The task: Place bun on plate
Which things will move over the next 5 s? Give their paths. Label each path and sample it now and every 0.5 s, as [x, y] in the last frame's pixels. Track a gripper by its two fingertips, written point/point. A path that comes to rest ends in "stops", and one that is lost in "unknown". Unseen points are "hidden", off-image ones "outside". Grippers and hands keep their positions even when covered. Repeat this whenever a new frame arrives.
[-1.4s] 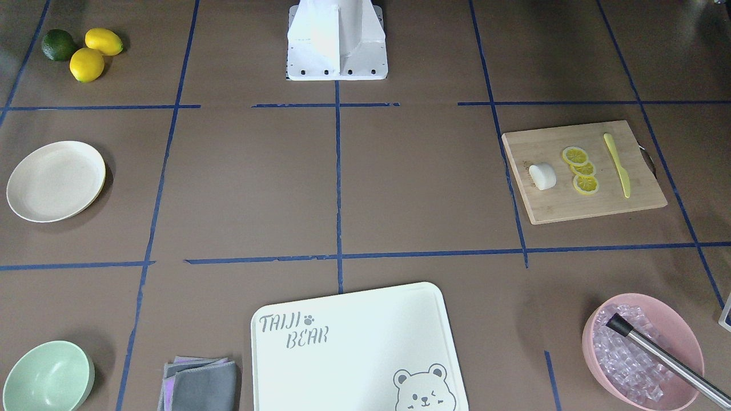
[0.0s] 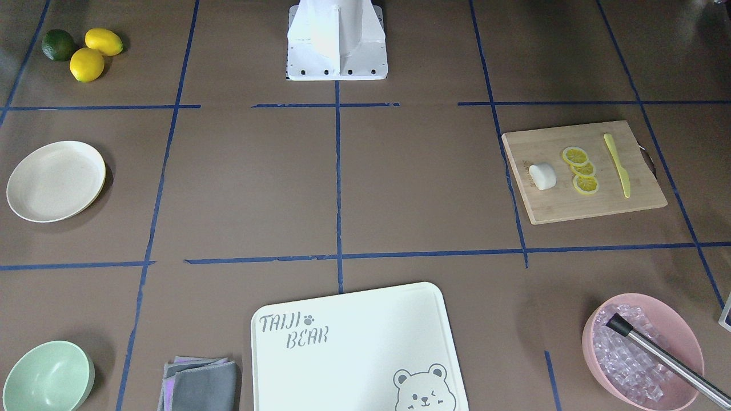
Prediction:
round white plate: [56, 182] [56, 182] [56, 182] [56, 182] [56, 182] [56, 182] [56, 182] [56, 182] [62, 182] [90, 183] [119, 183]
robot's right gripper: outside outside outside outside [19, 181]/outside [28, 181]/outside [29, 182]/outside [32, 182]/[5, 183] [22, 182]/[17, 182] [27, 177]/[24, 178] [58, 170]/[56, 170]

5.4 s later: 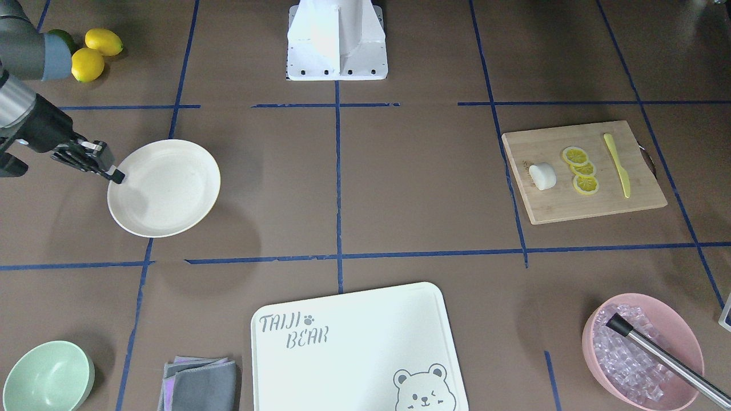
round white plate: [163, 188] [268, 188] [322, 188] [337, 187] stops
robot's left gripper: outside outside outside outside outside outside outside/[714, 126] [669, 122]/[628, 124] [591, 143]/[554, 146] [563, 168]/[527, 171] [561, 173]/[527, 176]
robot's right gripper: [122, 180]/[120, 180] [233, 183]/[232, 183] [290, 175]/[288, 175] [300, 174]/[298, 174] [304, 174]/[296, 173] [306, 179]/[272, 175] [263, 180]/[222, 173] [197, 184]/[148, 184] [91, 175]/[35, 181] [7, 158]/outside outside

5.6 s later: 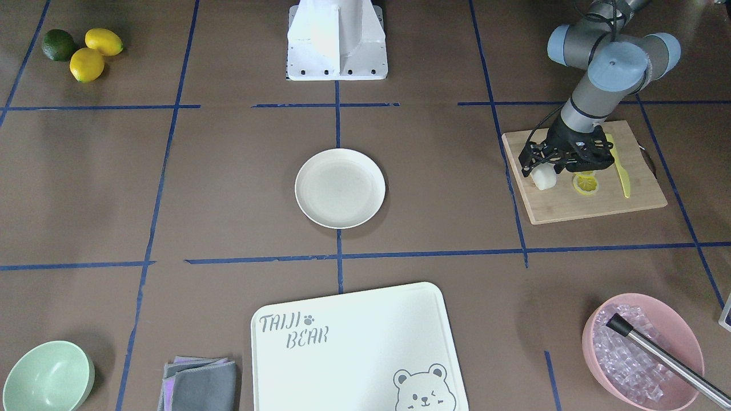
small white bun: [543, 176] [543, 175] [540, 173] [505, 164] [442, 159] [389, 174] [345, 188] [342, 191] stops
robot's left gripper: [557, 172]/[525, 175] [551, 174]/[532, 176] [543, 174]/[535, 174] [519, 164]/[511, 165] [424, 146]/[416, 147] [357, 163]/[348, 164] [347, 184]/[339, 185] [345, 188]/[336, 189] [347, 190]/[332, 191] [357, 186]/[323, 187] [385, 166]/[344, 169]

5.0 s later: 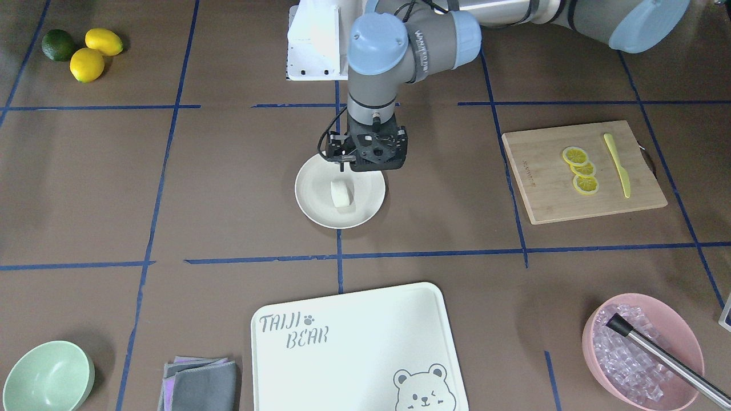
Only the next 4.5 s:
robot's left gripper: [387, 166]/[345, 169] [496, 175]/[450, 173] [660, 179]/[612, 172] outside/[730, 150] outside outside stops

